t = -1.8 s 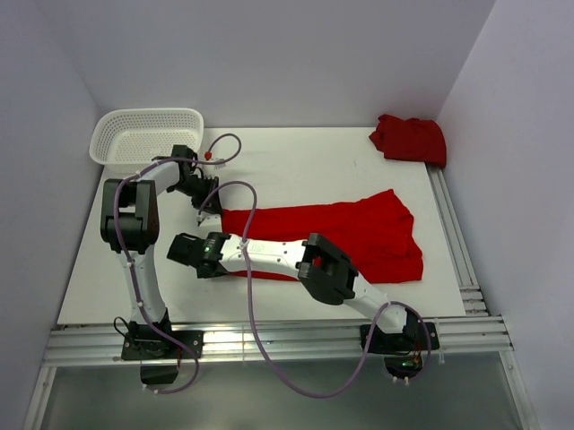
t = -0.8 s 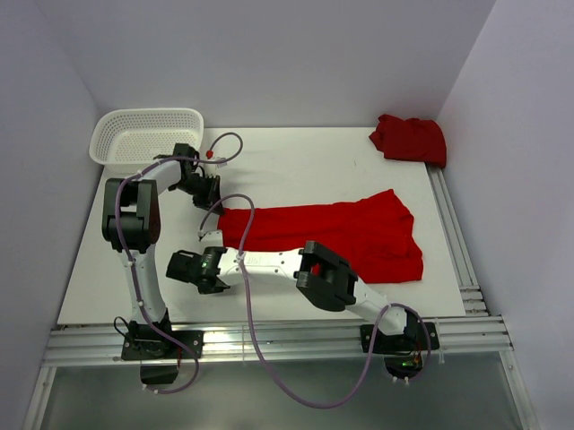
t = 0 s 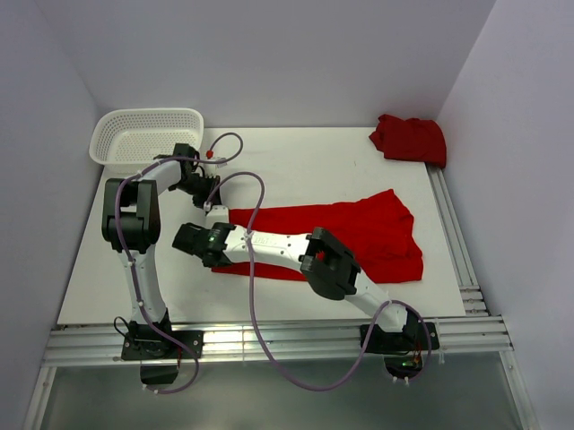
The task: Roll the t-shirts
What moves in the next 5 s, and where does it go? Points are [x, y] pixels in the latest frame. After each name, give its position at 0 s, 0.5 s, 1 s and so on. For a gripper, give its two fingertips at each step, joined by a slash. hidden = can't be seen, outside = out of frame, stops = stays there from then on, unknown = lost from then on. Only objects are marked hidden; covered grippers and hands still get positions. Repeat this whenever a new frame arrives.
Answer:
robot's left gripper: [224, 214]/[224, 214] [224, 214]/[224, 214] [224, 214]/[224, 214] [224, 214]/[224, 214] [221, 217]/[221, 217] [206, 210]/[217, 211] [209, 204]/[219, 205] [216, 214]/[225, 215] [222, 216]/[222, 216] [221, 208]/[221, 208] [213, 206]/[224, 207]
robot's right gripper: [217, 259]/[224, 259] [213, 261]/[220, 260] [219, 265]/[219, 265] [218, 271]/[218, 271] [217, 274]/[217, 274] [208, 272]/[217, 271] [242, 211]/[256, 214] [281, 210]/[293, 213] [292, 212]/[292, 212] [298, 211]/[299, 211] [288, 211]/[297, 214]

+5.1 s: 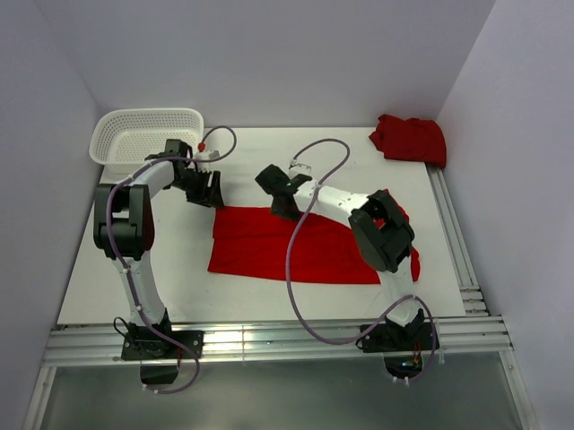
robot's left gripper: [212, 206]/[224, 207] [214, 211]/[224, 210] [219, 219]/[227, 217] [221, 219]/[225, 218] [219, 219]/[219, 219] [212, 218]/[212, 218] [219, 212]/[219, 212] [227, 212]/[227, 212] [226, 211]/[236, 214] [229, 195]/[242, 199] [218, 206]/[223, 207]
robot's right gripper: [281, 213]/[291, 216] [220, 231]/[232, 232] [208, 262]/[219, 262] [211, 270]/[216, 270] [209, 273]/[209, 273] [203, 267]/[203, 267] [216, 263]/[216, 263] [227, 265]/[227, 265] [234, 270]/[234, 270] stops

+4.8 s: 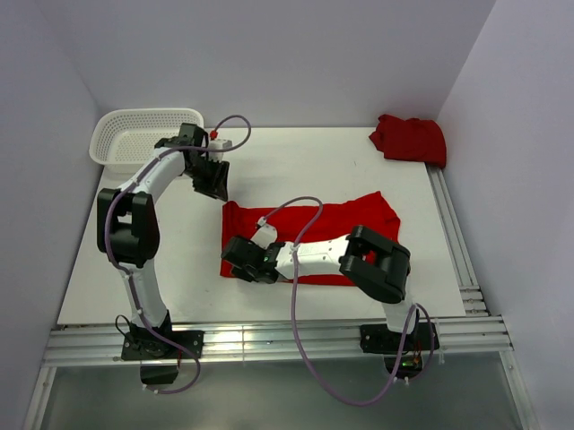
robot's left gripper: [219, 198]/[228, 200] [220, 209]/[223, 210] [231, 215]/[234, 216] [234, 220]/[237, 221] [234, 222]/[238, 223] [233, 208]/[242, 211] [217, 201]/[228, 202] [221, 214]/[232, 213] [225, 215]/[232, 214] stops
robot's right gripper: [236, 271]/[236, 271] [236, 269]/[236, 269] [234, 258]/[243, 262] [220, 243]/[226, 245] [236, 268]/[241, 269] [234, 274]/[239, 275] [235, 271]/[247, 273] [214, 258]/[227, 259] [220, 262]/[234, 263] [222, 267]/[235, 268] [220, 269]/[236, 268]

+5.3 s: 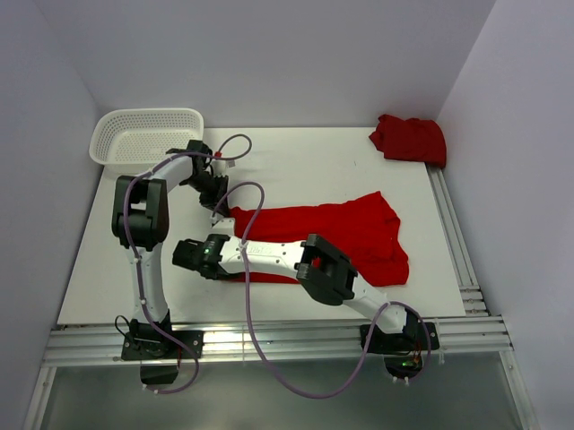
robot's left gripper: [229, 216]/[229, 216] [229, 216]/[229, 216] [225, 213]/[230, 214] [218, 208]/[228, 208] [218, 227]/[229, 225] [230, 224]/[230, 224] stops
robot's right gripper: [222, 272]/[235, 272] [229, 273]/[229, 273] [231, 274]/[231, 274] [235, 274]/[235, 274] [233, 272]/[233, 272] [231, 268]/[232, 269] [217, 254]/[229, 258] [225, 242]/[238, 244] [223, 232]/[236, 233] [224, 238]/[237, 239] [224, 239]/[238, 239]

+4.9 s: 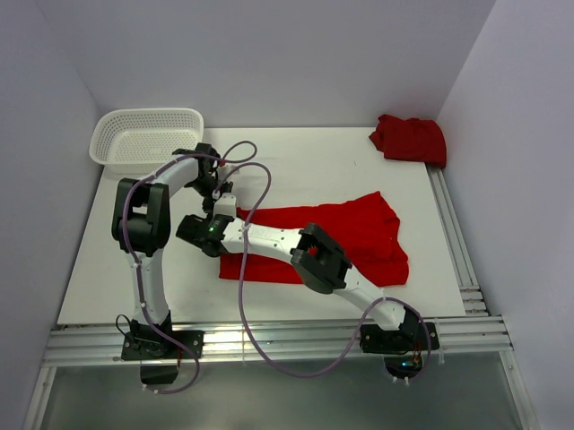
robot's left gripper: [231, 224]/[231, 224] [231, 224]/[231, 224] [232, 224]/[232, 224] [232, 223]/[232, 223] [230, 217]/[239, 217] [213, 203]/[223, 202] [220, 232]/[228, 231] [235, 232]/[240, 231] stops
robot's right gripper: [224, 239]/[238, 240] [221, 239]/[235, 239] [220, 243]/[235, 243] [231, 246]/[232, 246] [228, 245]/[228, 245] [232, 246]/[232, 246] [232, 246]/[232, 246] [234, 246]/[234, 246] [231, 238]/[237, 243] [230, 248]/[241, 252] [245, 260]/[245, 260]

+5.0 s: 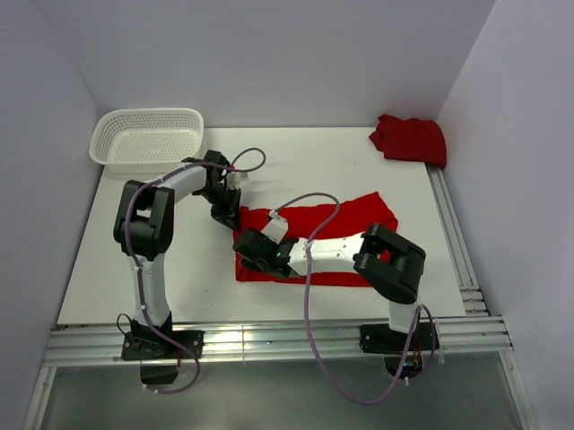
robot's left gripper: [239, 230]/[239, 230] [237, 226]/[245, 227] [230, 217]/[240, 216] [237, 235]/[240, 233] [239, 234]/[239, 234] [239, 234]/[239, 234] [240, 234]/[240, 234] [240, 234]/[240, 234] [240, 234]/[240, 234] [240, 233]/[240, 233] [240, 226]/[245, 226]
robot's right gripper: [244, 259]/[244, 259] [242, 265]/[242, 265] [239, 265]/[239, 265] [239, 265]/[239, 265] [242, 268]/[247, 271] [244, 274]/[246, 275] [228, 270]/[241, 272] [231, 242]/[242, 243] [228, 244]/[240, 244] [236, 259]/[248, 259] [245, 262]/[245, 262]

